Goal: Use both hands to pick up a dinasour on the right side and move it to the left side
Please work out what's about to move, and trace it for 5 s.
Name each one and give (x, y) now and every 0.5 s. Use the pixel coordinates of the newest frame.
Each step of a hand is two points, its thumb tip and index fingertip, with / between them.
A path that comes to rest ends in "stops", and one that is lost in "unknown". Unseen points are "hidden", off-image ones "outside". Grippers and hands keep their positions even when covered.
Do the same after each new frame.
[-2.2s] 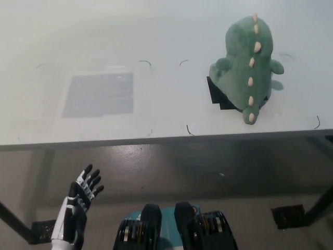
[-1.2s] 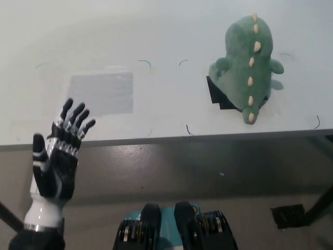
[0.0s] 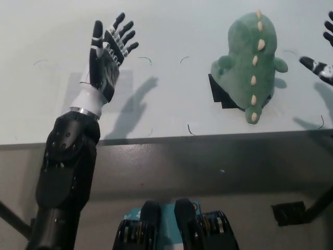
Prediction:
green plush dinosaur: (246, 68) (246, 68) (246, 68) (246, 68) (246, 68) (246, 68) (246, 61) (237, 54) (237, 36) (236, 34) (225, 44)
left robot hand: (98, 22)/(123, 14) (121, 2)/(140, 0) (160, 2)/(175, 0) (175, 11)/(185, 2) (171, 30)/(181, 12) (178, 56)/(186, 41) (184, 62)/(192, 48) (195, 49)/(201, 35) (202, 26)/(209, 12) (202, 24)/(209, 10) (192, 34)/(199, 20)
right robot hand: (301, 59)/(332, 6) (283, 25)/(314, 0) (266, 24)/(297, 0) (257, 12)/(281, 1) (255, 22)/(279, 4) (254, 71)/(281, 50) (259, 71)/(287, 50) (237, 54)/(264, 38) (228, 38)/(260, 20) (226, 37)/(260, 17) (214, 47)/(248, 27)

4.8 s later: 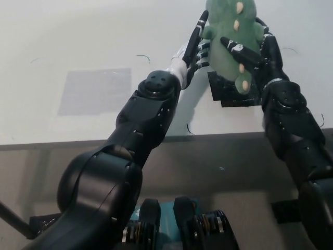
green plush dinosaur: (233, 36) (215, 56) (194, 58) (167, 60) (129, 65) (87, 71) (65, 76) (60, 98) (61, 110) (68, 93) (80, 83)
left robot hand: (198, 26)/(206, 11) (182, 46)/(188, 33) (161, 53)/(166, 39) (131, 60)/(135, 44) (93, 71)/(94, 54) (55, 82)/(53, 64) (36, 91)/(32, 72) (33, 116)/(28, 96) (34, 130)/(30, 110) (40, 105)/(36, 87) (48, 95)/(46, 76)
right robot hand: (221, 40)/(255, 19) (203, 59)/(236, 39) (183, 63)/(215, 42) (158, 72)/(188, 46) (124, 83)/(149, 48) (89, 96)/(105, 51) (72, 104)/(83, 54) (68, 125)/(77, 75) (68, 136)/(78, 87) (76, 121)/(86, 72) (84, 110)/(97, 63)

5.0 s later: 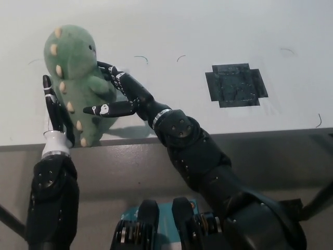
green plush dinosaur: (80, 83) (91, 84) (101, 62) (106, 59) stops
left robot hand: (48, 95)/(46, 76) (33, 94)/(32, 75) (6, 126)/(5, 105) (0, 132)/(0, 110) (0, 136)/(6, 116) (0, 136)/(21, 115) (10, 138)/(34, 118) (16, 159)/(41, 139) (27, 191)/(51, 170) (33, 219)/(57, 198) (34, 247)/(58, 224)
right robot hand: (84, 110)/(97, 63) (98, 92)/(114, 51) (142, 83)/(157, 35) (175, 78)/(193, 29) (219, 95)/(239, 45) (256, 137)/(278, 85) (280, 167)/(301, 116) (299, 188)/(322, 134) (310, 211)/(332, 163) (311, 215)/(332, 167) outside

